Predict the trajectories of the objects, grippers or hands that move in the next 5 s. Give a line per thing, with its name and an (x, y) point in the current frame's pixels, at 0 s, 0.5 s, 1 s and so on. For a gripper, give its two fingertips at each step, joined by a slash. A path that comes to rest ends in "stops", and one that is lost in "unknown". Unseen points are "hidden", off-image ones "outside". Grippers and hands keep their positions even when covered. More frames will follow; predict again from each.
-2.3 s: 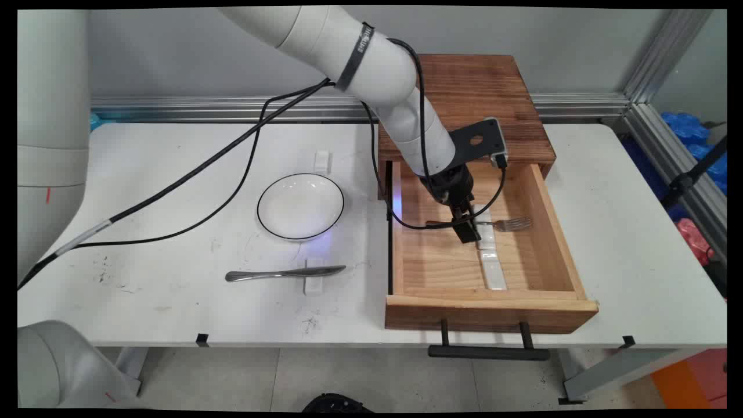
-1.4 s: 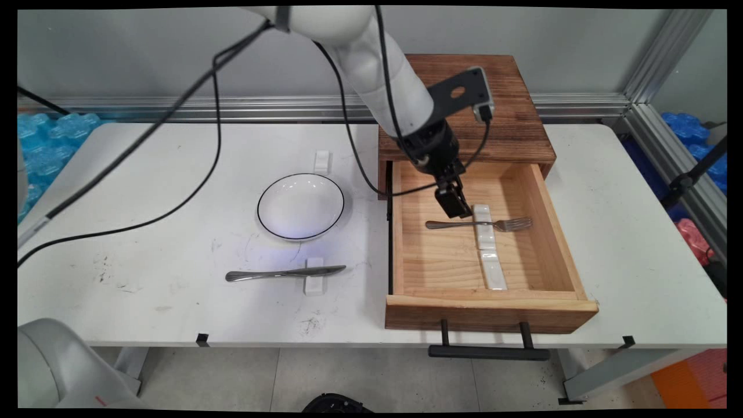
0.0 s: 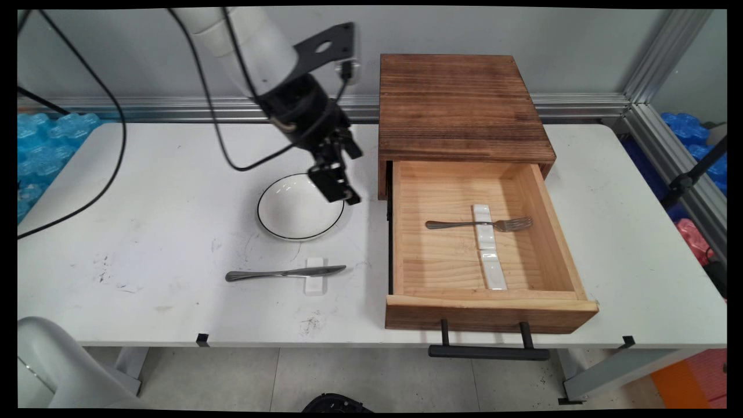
black gripper: (356, 201)/(360, 154) (315, 213)/(322, 166) (273, 225)/(283, 178) (246, 243)/(259, 195) (250, 260)/(262, 214) (265, 276)/(273, 229) (270, 286)/(279, 240) (272, 292)/(280, 247) (272, 296)/(281, 253) (272, 297)/(281, 257) (273, 294)/(280, 262)

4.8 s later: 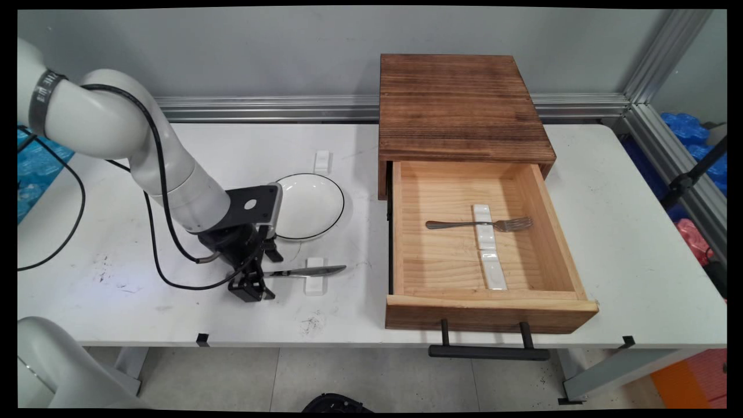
silver table knife: (286, 273) (285, 274) (284, 275) (285, 262) (288, 241) (306, 214) (348, 191) (402, 180) (450, 193) (469, 217) (489, 242)
black gripper: (273, 297)/(281, 259) (273, 289)/(279, 266) (274, 281)/(276, 273) (274, 268)/(276, 260) (276, 249)/(278, 239) (294, 223)/(296, 212) (335, 200)/(336, 189) (388, 190)/(388, 179) (436, 203)/(434, 191) (455, 227)/(453, 216) (474, 251)/(472, 240)

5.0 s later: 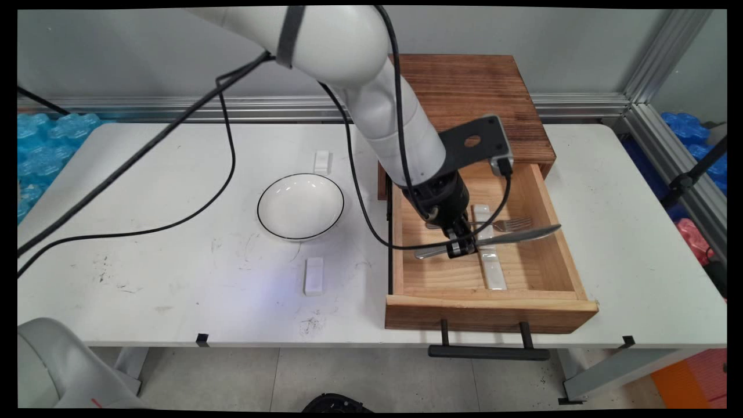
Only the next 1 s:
silver table knife: (489, 242) (484, 252) (477, 260)
black gripper: (474, 251)/(472, 240) (471, 262)/(470, 251) (466, 269)/(464, 259)

